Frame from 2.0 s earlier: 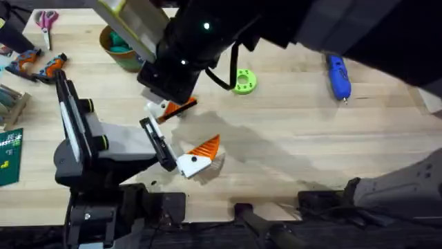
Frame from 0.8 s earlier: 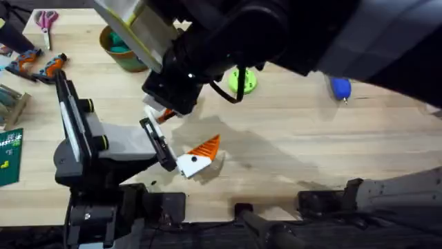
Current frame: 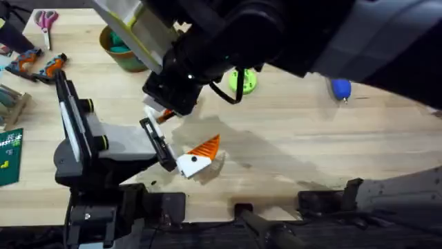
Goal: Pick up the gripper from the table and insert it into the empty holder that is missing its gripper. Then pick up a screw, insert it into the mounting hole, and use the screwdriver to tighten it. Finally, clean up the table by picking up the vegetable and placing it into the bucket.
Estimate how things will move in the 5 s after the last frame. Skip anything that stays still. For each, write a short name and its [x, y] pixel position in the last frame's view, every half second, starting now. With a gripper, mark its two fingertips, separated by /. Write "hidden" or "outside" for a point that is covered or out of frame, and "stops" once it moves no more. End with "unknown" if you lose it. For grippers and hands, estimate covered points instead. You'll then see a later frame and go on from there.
small black screw: hidden hidden hidden hidden hidden [164, 106] [166, 110] [170, 118] [172, 121] stops
left gripper: [197, 101]/[219, 135] [197, 101]/[219, 135] [197, 101]/[219, 135] [197, 101]/[220, 135] [197, 101]/[220, 135] [197, 101]/[220, 135] [200, 105]/[217, 131] [204, 113]/[212, 124] [206, 115]/[210, 121] stops
right gripper: [162, 102]/[165, 103] [162, 102]/[165, 104] [162, 103]/[165, 104] [163, 104]/[166, 106] [161, 106]/[169, 105] [159, 89]/[180, 86] [174, 64]/[200, 61] [198, 43]/[224, 38] [271, 46]/[288, 45] [324, 52]/[338, 50] [334, 58]/[352, 54]

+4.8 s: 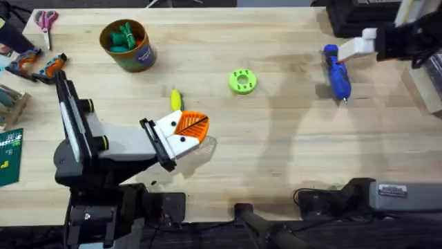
blue electric screwdriver: [338, 73] [338, 73] [338, 73] [339, 73] [344, 71] [350, 69] [332, 75] [283, 59] [247, 43] [224, 38] [198, 42]
right gripper: [338, 58]/[354, 53] [328, 58]/[349, 57] [325, 60]/[343, 60] [326, 63]/[339, 63] [330, 62]/[340, 63] [336, 59]/[345, 60] [321, 64]/[329, 65] [271, 50]/[278, 50] [233, 29]/[242, 15] [211, 35]/[219, 12] [183, 43]/[191, 18]

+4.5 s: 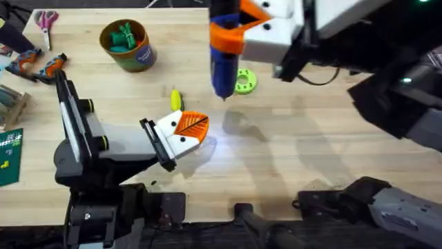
blue electric screwdriver: [224, 38] [198, 42] [171, 46] [144, 50] [139, 55] [135, 61] [134, 62] [133, 62] [135, 60] stops
right gripper: [211, 35]/[219, 12] [183, 43]/[191, 18] [154, 52]/[162, 24] [126, 61]/[134, 29] [123, 68]/[132, 34] [119, 75]/[130, 38] [118, 76]/[128, 40] [118, 75]/[128, 40] [120, 73]/[130, 38] stops

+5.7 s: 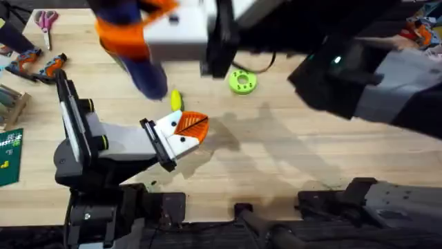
blue electric screwdriver: [128, 31] [180, 12] [258, 11] [288, 18] [292, 35] [295, 48] stops
small black screw: [173, 124] [173, 124] [173, 124] [173, 124] [173, 124] [173, 124] [173, 124] [172, 121] [164, 106] [130, 104] [72, 102]
left gripper: [207, 117]/[209, 118] [207, 117]/[209, 118] [207, 117]/[209, 118] [207, 117]/[209, 118] [207, 117]/[209, 118] [207, 117]/[209, 118] [207, 117]/[209, 118] [206, 114]/[211, 121] [198, 102]/[220, 136] [165, 96]/[199, 114] [122, 96]/[167, 95]
right gripper: [97, 26]/[110, 0] [153, 0]/[164, 0] [237, 8]/[246, 4] [274, 27]/[280, 16] [282, 44]/[284, 33] [288, 60]/[288, 44] [289, 71]/[287, 36] outside [356, 1]/[369, 3] [356, 24]/[369, 33] [356, 25]/[369, 34]

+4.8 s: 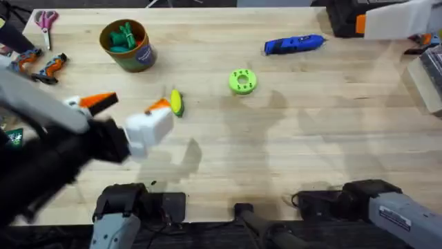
yellow and green toy corn: [177, 103] [177, 103] [177, 103] [174, 105] [172, 106] [147, 54] [114, 29] [104, 34] [108, 40] stops
left gripper: [117, 95]/[165, 100] [130, 97]/[170, 88] [153, 102]/[188, 93] [162, 106]/[181, 102] [166, 108]/[176, 107] [144, 55]/[154, 53] [111, 29]/[121, 26] [100, 34]/[111, 30] [96, 41]/[114, 35] [83, 44]/[113, 35] [70, 47]/[113, 36]
right gripper: [356, 24]/[369, 33] [356, 26]/[369, 35] [355, 35]/[368, 42] [355, 35]/[368, 42] [355, 35]/[368, 42] [350, 36]/[364, 42] stops

